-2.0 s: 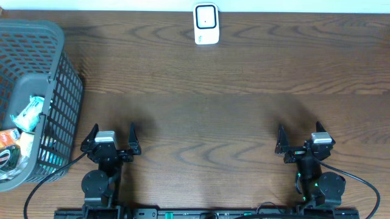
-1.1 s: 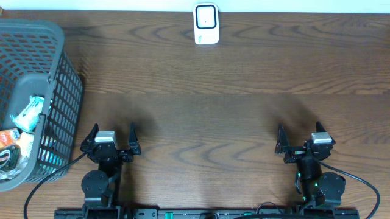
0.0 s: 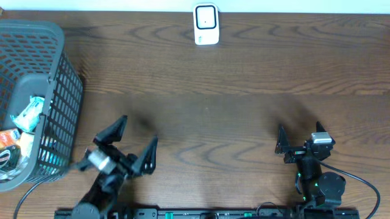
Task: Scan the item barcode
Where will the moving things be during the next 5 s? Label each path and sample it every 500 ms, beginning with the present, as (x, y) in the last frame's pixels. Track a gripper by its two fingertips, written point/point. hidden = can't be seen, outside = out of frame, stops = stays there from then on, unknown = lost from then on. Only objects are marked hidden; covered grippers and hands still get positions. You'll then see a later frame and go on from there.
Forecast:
white and yellow snack bag: (26, 152) (26, 152) (26, 152) (26, 152) (26, 152) (26, 152) (26, 152) (22, 143) (9, 108) (27, 76) (89, 60)
dark green packet with round white label: (6, 158) hidden hidden (6, 158) hidden hidden hidden hidden (23, 156) hidden hidden
robot's left gripper: (126, 117)/(155, 139) (114, 92)/(148, 118) (3, 43)/(46, 30) outside (7, 150)/(18, 118) (16, 153)/(21, 123) (28, 156)/(32, 129) (31, 147)/(32, 140) (12, 115)/(12, 114) outside (106, 54)/(107, 53)

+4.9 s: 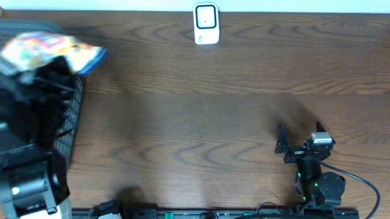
white and yellow snack bag: (52, 54) (192, 77) (232, 92) (239, 97) (239, 97) (244, 96) (247, 96) (244, 96) (242, 96) stops
robot's left gripper: (61, 57)/(62, 56) (198, 69)/(199, 69) (244, 109)/(248, 109) (223, 91)/(241, 88) (206, 92)/(230, 80) (222, 98)/(244, 89) (252, 87)/(267, 86) (216, 80)/(239, 74) (219, 91)/(245, 89) (96, 47)/(127, 32) outside/(8, 65)

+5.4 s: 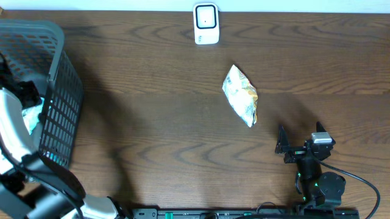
light teal wipes packet: (29, 114) (29, 114) (29, 114) (28, 110) (6, 59) (120, 34) (183, 55) (216, 79) stops
robot's left gripper: outside/(29, 99) (20, 113)/(52, 112) (26, 112)/(48, 111) (29, 110)/(36, 108) outside (118, 21)/(123, 20) (209, 68)/(214, 67) (195, 62)/(215, 60) (75, 30)/(103, 19) outside/(2, 83) outside/(3, 110)

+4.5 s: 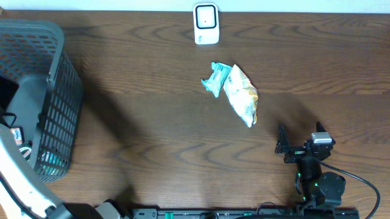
orange tissue pack: (10, 137) (10, 137) hidden hidden hidden hidden (79, 18) (147, 38) (188, 66) (192, 77) (191, 77)
robot's left gripper: outside/(2, 83) outside/(3, 110) (4, 140)/(13, 114) (4, 142)/(12, 119) (10, 135)/(11, 132) outside (49, 21)/(50, 19) (164, 35)/(166, 35) (188, 63)/(195, 63) (183, 56)/(197, 56) (52, 30)/(75, 20)

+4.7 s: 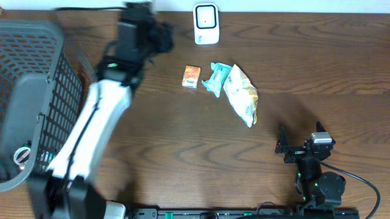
teal tissue pack: (51, 160) (51, 160) (51, 160) (51, 160) hidden hidden (30, 120) (19, 78) (113, 32) (155, 50) (168, 69)
robot's left gripper: (151, 26)/(171, 24) (4, 64)/(23, 47) (13, 130)/(26, 110) (44, 153)/(57, 135) (47, 161)/(60, 144) (50, 164)/(56, 157) (48, 131)/(49, 130) outside (116, 15)/(118, 14) (167, 45)/(168, 45) (168, 67)/(169, 67)

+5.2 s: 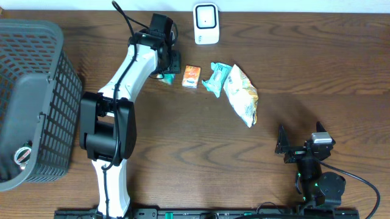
robot's left gripper: (163, 67)/(178, 67) (148, 39)/(167, 40) outside/(28, 48) outside outside/(11, 127) (1, 166)/(22, 139) (17, 166)/(36, 140) (22, 166)/(39, 143) (29, 156)/(39, 141) (30, 153)/(40, 138) outside/(6, 106)

